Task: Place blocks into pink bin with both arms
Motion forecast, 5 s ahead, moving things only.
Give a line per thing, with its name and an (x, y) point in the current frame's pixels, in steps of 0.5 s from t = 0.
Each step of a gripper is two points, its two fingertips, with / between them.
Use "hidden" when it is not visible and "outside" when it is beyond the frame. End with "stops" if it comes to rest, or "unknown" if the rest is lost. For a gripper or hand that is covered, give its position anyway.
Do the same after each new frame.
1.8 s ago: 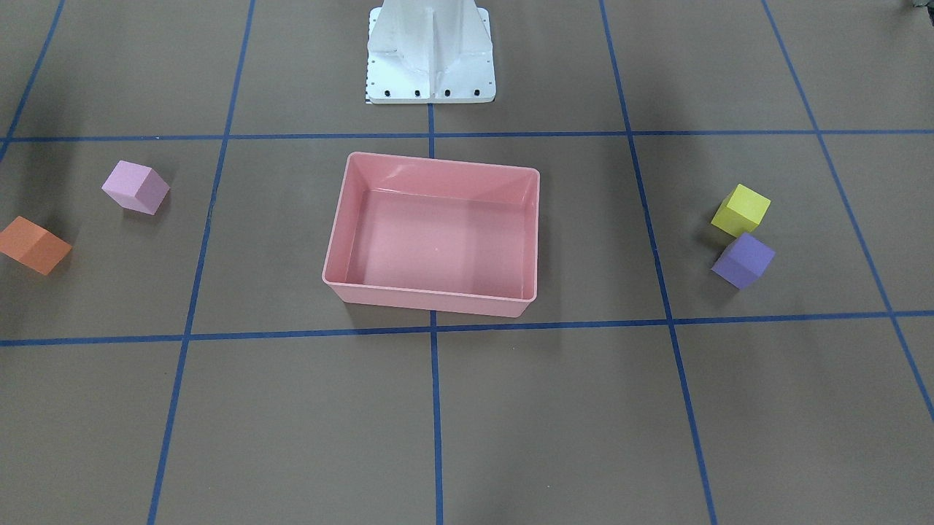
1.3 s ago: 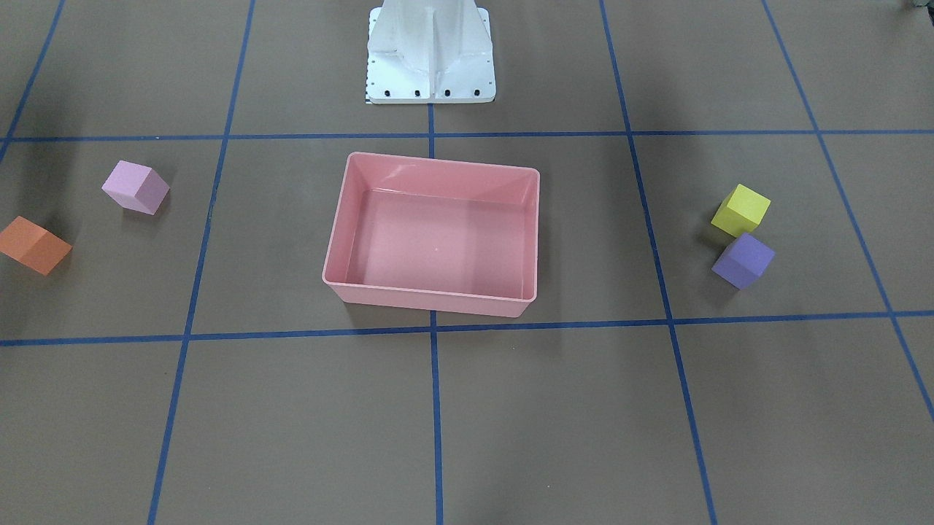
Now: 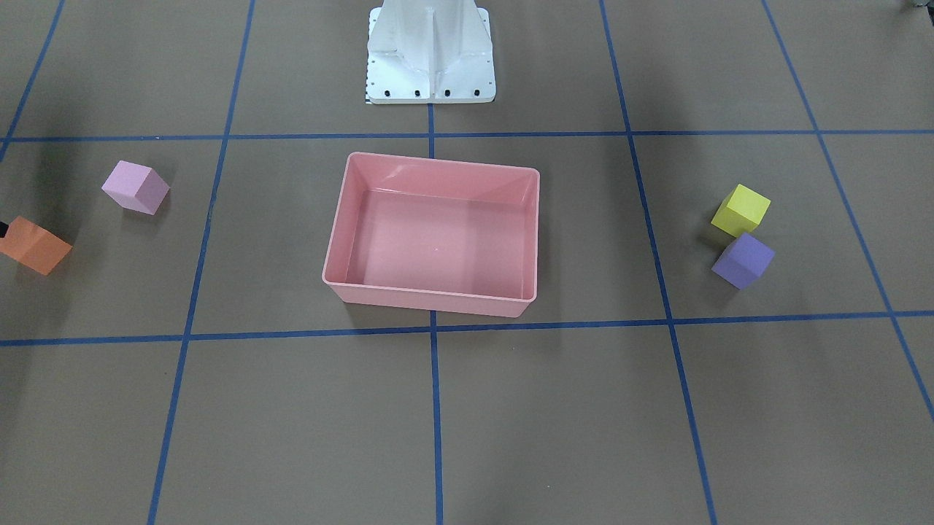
orange block: (34, 245) (34, 244) (34, 242) (65, 241) (106, 239) (166, 235) (282, 223) (362, 211) (378, 224) (375, 245) (372, 261)
robot's left gripper: outside outside outside outside outside/(913, 152) (865, 175)/(821, 173) (826, 189)/(775, 178) (812, 192)/(762, 177) (789, 197)/(742, 180) (776, 214)/(729, 196) (768, 218)/(722, 201)
robot's right gripper: (6, 233)/outside (32, 248)/outside (46, 251)/outside (54, 257)/(23, 249) (88, 248)/(58, 239) (173, 249)/(145, 239) (295, 235)/(264, 223) (383, 214)/(352, 203) (404, 211)/(373, 200) (410, 213)/(367, 197) (346, 211)/(301, 191)

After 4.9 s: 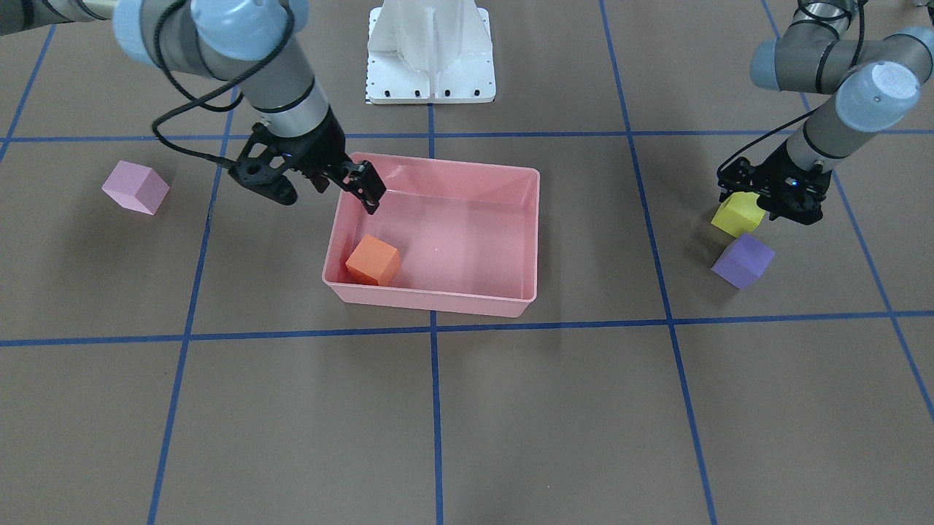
light pink block: (136, 187) (136, 187) (136, 187) (136, 187) (136, 187) (136, 187) (149, 190) (182, 198) (254, 195) (339, 190) (406, 191)
yellow block: (740, 210) (700, 202) (660, 193) (618, 188) (567, 192) (516, 197) (486, 202) (486, 206) stops
robot's left gripper: (771, 218)/(724, 201) (757, 218)/(723, 206) (707, 198)/(677, 189) (629, 183)/(595, 177) (548, 183)/(510, 182) (511, 192)/(474, 193) (501, 199)/(466, 201) (503, 204)/(469, 207) (532, 203)/(481, 205) (675, 222)/(619, 213) (767, 272)/(712, 252)
robot's right gripper: (376, 209)/(330, 191) (243, 214)/(196, 195) (150, 209)/(100, 193) (123, 222)/(78, 206) (133, 209)/(91, 192) (158, 194)/(118, 179) (161, 191)/(129, 179) (184, 188)/(156, 180) (326, 176)/(292, 162) (413, 181)/(381, 168) (422, 184)/(393, 172)

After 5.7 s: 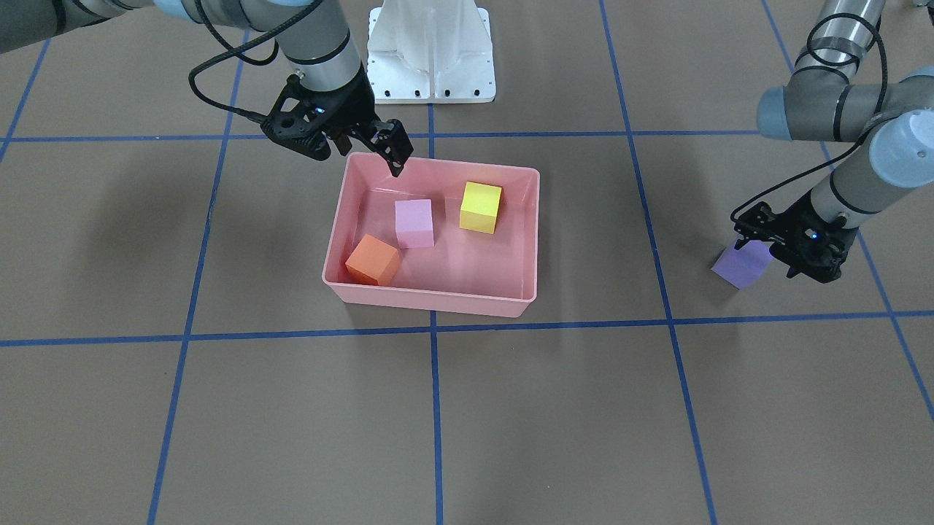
purple block: (743, 261) (743, 261) (743, 261) (739, 261) (732, 260) (641, 236) (530, 206) (422, 178) (396, 191) (371, 203) (374, 203)
robot's left gripper: (789, 274)/(740, 248) (785, 279)/(737, 252) (771, 277)/(724, 252) (760, 274)/(714, 250) (751, 273)/(715, 256) (674, 260)/(641, 248) (540, 222)/(505, 213) (442, 188)/(408, 181) (396, 194)/(362, 189) (405, 194)/(353, 186) (436, 203)/(382, 194)
robot's right gripper: (397, 172)/(350, 153) (377, 179)/(330, 158) (350, 188)/(302, 167) (329, 194)/(281, 173) (284, 206)/(235, 184) (217, 222)/(165, 203) (173, 232)/(118, 216) (163, 235)/(108, 219) (147, 241)/(91, 225) (142, 243)/(86, 227) (124, 250)/(66, 236)

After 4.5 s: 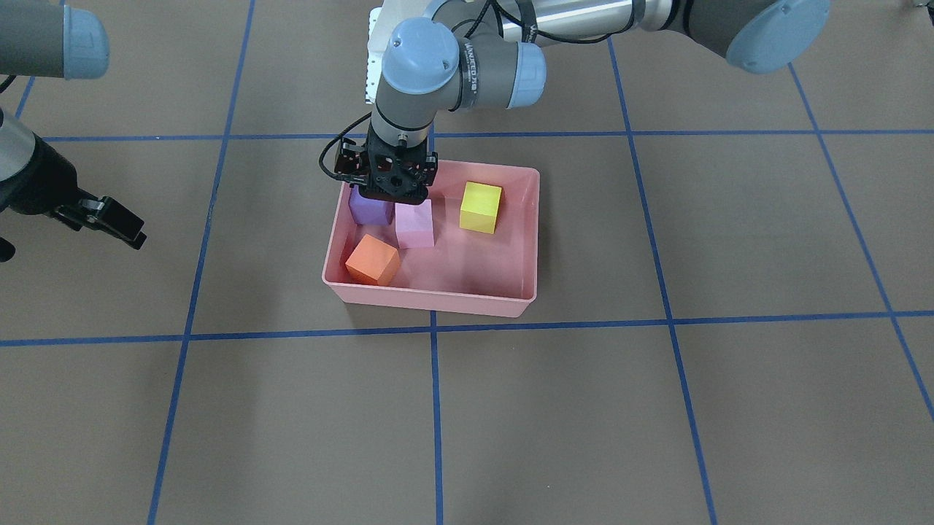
robot's left gripper: (405, 194)/(353, 187) (429, 201)/(375, 192) (611, 237)/(558, 225) (842, 260)/(785, 245) outside/(927, 242) outside outside outside stops
robot's right gripper: (142, 243)/(86, 227) (128, 249)/(70, 234) (61, 268)/outside (1, 261)/outside outside outside outside outside outside stops

